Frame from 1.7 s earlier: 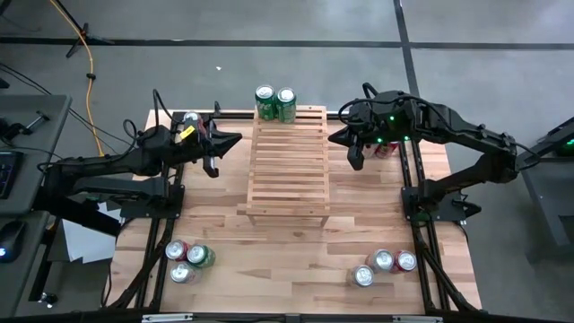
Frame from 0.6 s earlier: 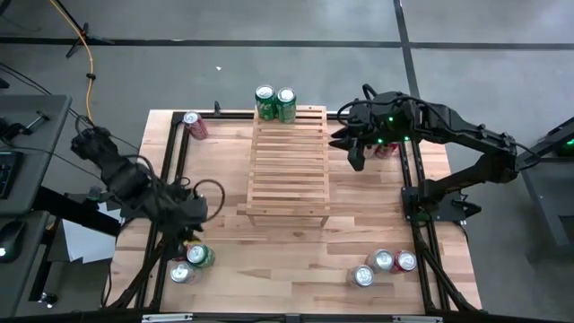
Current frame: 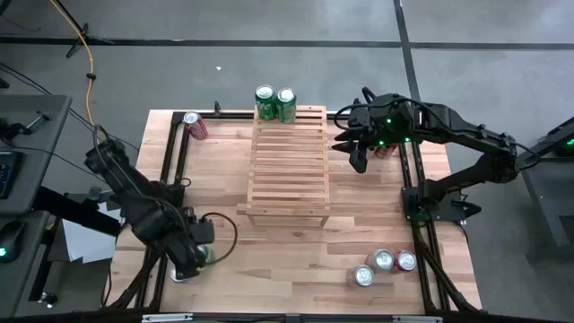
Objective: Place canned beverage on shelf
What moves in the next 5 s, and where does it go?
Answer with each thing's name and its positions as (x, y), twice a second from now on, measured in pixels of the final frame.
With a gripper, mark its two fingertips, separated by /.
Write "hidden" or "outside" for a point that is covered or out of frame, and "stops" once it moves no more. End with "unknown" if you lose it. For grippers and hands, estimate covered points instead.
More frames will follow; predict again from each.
green soda can: (201, 256) (201, 256) (201, 256) (201, 256) (200, 254) (201, 243) (226, 208) (261, 181) (288, 177) stops
robot's left gripper: (195, 235)/(199, 260) (193, 240)/(199, 263) (196, 238)/(200, 261) (194, 236)/(198, 259) (198, 236)/(200, 258) (192, 234)/(193, 253) (222, 182)/(223, 202) (253, 165)/(250, 187) (282, 164)/(275, 186) stops
robot's right gripper: (332, 147)/(334, 140) (333, 146)/(335, 140) (335, 148)/(337, 141) (335, 148)/(337, 141) (335, 147)/(337, 140) (329, 146)/(331, 139) (298, 153)/(299, 141) (283, 186)/(280, 163) (282, 188)/(280, 165) (282, 191)/(279, 169) (283, 192)/(279, 173)

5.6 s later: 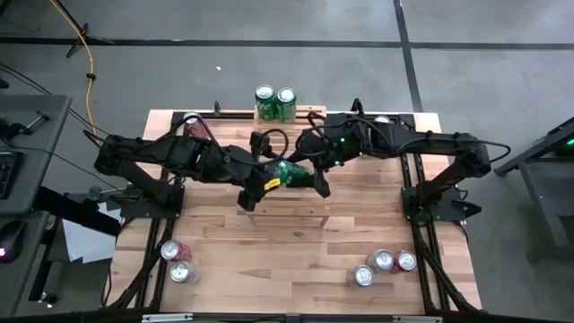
green soda can: (294, 174) (300, 176) (318, 174) (322, 153) (326, 131) (310, 109) (309, 101) (304, 110) (302, 124) (300, 138) (297, 138)
robot's left gripper: (283, 155)/(278, 181) (267, 142)/(267, 168) (237, 131)/(246, 151) (227, 128)/(237, 144) (225, 123)/(236, 142) (236, 124)/(247, 144) (236, 91)/(245, 111) (254, 95)/(263, 112) (281, 101)/(289, 120) (293, 119)/(297, 138) (306, 131)/(308, 151)
robot's right gripper: (289, 186)/(285, 168) (300, 185)/(297, 167) (319, 182)/(317, 166) (336, 170)/(339, 154) (321, 133)/(326, 120) (306, 112)/(316, 102) (304, 104)/(314, 96) (299, 115)/(306, 104) (301, 135)/(304, 120) (299, 147)/(301, 131) (298, 154)/(299, 137)

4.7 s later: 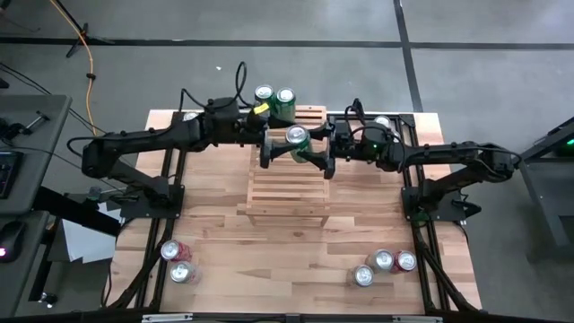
green soda can: (300, 144) (296, 134) (292, 124) (288, 114) (315, 110) stops
robot's left gripper: (296, 124)/(299, 144) (307, 131)/(308, 152) (300, 120)/(303, 138) (291, 99)/(298, 116) (319, 96)/(328, 112) (310, 95)/(321, 108) (308, 94)/(322, 107) (311, 95)/(324, 107) (314, 91)/(327, 103) (312, 75)/(325, 89) (281, 66)/(289, 82)
robot's right gripper: (298, 152)/(299, 135) (298, 154)/(299, 137) (299, 150)/(301, 133) (312, 137)/(318, 120) (337, 107)/(349, 92) stops

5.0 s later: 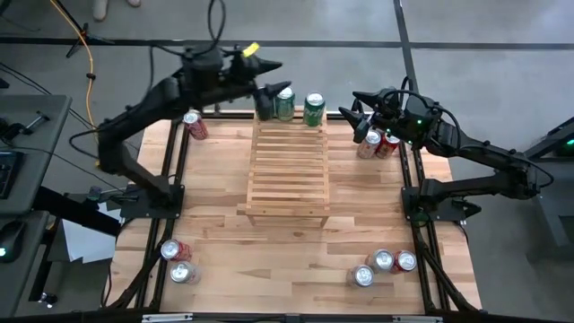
robot's left gripper: (281, 66)/(289, 82) (260, 105)/(260, 106) (234, 101)/(234, 101) (237, 104)/(237, 104) (238, 105)/(238, 106) (239, 108)/(239, 108) (245, 107)/(245, 107) (247, 97)/(247, 97) (253, 101)/(253, 101) stops
robot's right gripper: (339, 107)/(352, 93) (341, 114)/(354, 102) (328, 125)/(329, 124) (319, 119)/(319, 119) (313, 113)/(313, 113) (315, 115)/(315, 115) (320, 108)/(320, 108) (321, 105)/(321, 105) (321, 100)/(321, 100) stops

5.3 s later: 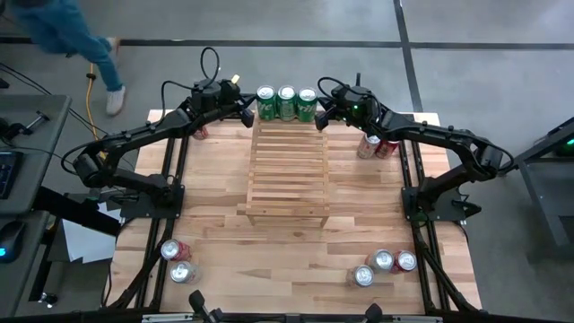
robot's left gripper: (256, 97)/(256, 97) (250, 92)/(250, 92) (243, 120)/(243, 120) (239, 145)/(239, 145) (239, 138)/(239, 139) (236, 125)/(238, 129) (233, 123)/(239, 133) stops
robot's right gripper: (318, 99)/(318, 99) (323, 94)/(323, 94) (343, 89)/(343, 89) (341, 94)/(341, 94) (332, 125)/(335, 122) (375, 230)/(377, 220) (407, 262)/(420, 250) (405, 269)/(420, 258) (401, 270)/(414, 256) (398, 268)/(412, 254) (407, 267)/(417, 253)

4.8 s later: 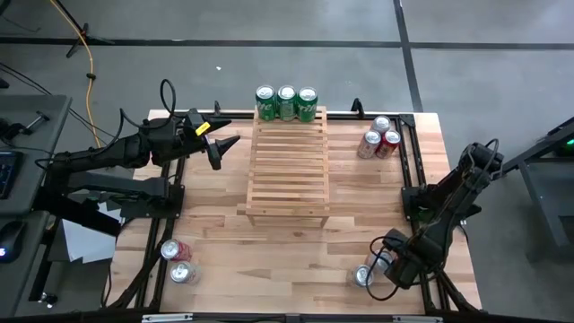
red soda can: hidden hidden (358, 227) (314, 192) (301, 179) (298, 179) (295, 177) (284, 169) (269, 158) (254, 146) (260, 145)
robot's left gripper: (231, 121)/(240, 136) (234, 124)/(241, 140) (236, 127)/(242, 143) (273, 158)/(270, 179) (294, 167)/(292, 192) (300, 172)/(297, 199) (300, 172)/(298, 193) (276, 142)/(279, 162) (255, 137)/(249, 150) (245, 138)/(230, 146) (279, 143)/(276, 154)
robot's right gripper: (401, 268)/(412, 256) (403, 264)/(412, 249) (371, 236)/(378, 221) (323, 197)/(328, 179) (316, 188)/(319, 168) (315, 188)/(318, 168) (312, 187)/(315, 167) (318, 182)/(325, 157) (321, 176)/(331, 152) (291, 177)/(298, 153) (281, 150)/(288, 134)

